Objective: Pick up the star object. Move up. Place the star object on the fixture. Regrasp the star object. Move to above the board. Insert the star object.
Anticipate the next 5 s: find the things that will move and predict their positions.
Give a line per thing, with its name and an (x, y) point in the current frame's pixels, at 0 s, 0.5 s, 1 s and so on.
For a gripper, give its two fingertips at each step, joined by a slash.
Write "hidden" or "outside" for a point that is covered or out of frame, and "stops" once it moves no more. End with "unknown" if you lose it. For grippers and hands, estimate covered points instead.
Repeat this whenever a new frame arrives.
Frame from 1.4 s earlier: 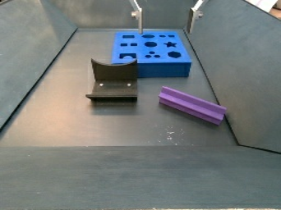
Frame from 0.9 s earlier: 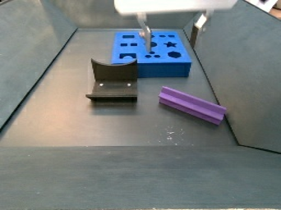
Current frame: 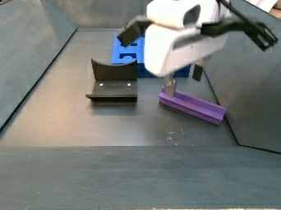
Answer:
purple star peg: (192, 105) (192, 107) (191, 108) (191, 109) (192, 110) (195, 107) (198, 96) (202, 84) (207, 67) (215, 43) (194, 35)
gripper: (171, 93)/(194, 80) (168, 108)/(190, 94) (169, 116)/(190, 101) (173, 110)/(182, 104) (173, 110)/(183, 104) (175, 109)/(184, 103) (178, 98)/(188, 91) (180, 84)/(190, 78) (183, 68)/(194, 62) (188, 48)/(200, 43) (172, 38)/(187, 36)

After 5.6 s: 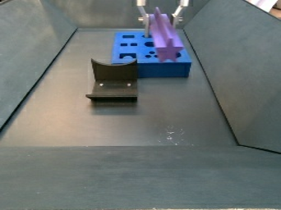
purple star peg: (165, 35) (146, 35) (132, 23) (126, 33) (121, 42) (115, 51) (114, 66) (112, 66) (108, 65) stops
gripper: (149, 35)/(167, 36) (137, 35)/(154, 35) (124, 22)/(141, 23) (114, 19)/(131, 21) (104, 18)/(121, 19) (107, 38)/(122, 38) (106, 56)/(120, 55) (106, 56)/(120, 55) (93, 45)/(127, 45) (88, 19)/(126, 19) outside

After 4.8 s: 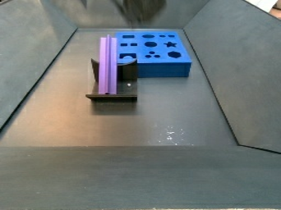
purple star peg: (108, 65) (108, 65) (108, 65) (108, 65) (108, 65) (108, 65) (108, 65) (108, 65) (108, 65) (111, 53) (114, 41)
gripper: (86, 2)/(124, 1) outside outside outside outside outside outside (95, 12)/(131, 8) (98, 38)/(130, 35) (105, 54)/(124, 52) (108, 40)/(124, 39)

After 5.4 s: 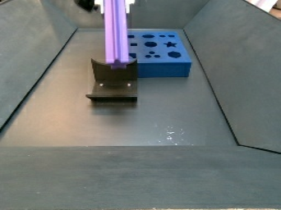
purple star peg: (116, 32) (129, 18) (142, 4) hidden hidden hidden (167, 2) (165, 10) (167, 15) (170, 18) (173, 20)
gripper: (108, 17)/(125, 17) outside outside outside outside outside outside outside (169, 3)/(182, 4) (171, 5)/(182, 7) (168, 12)/(179, 15)

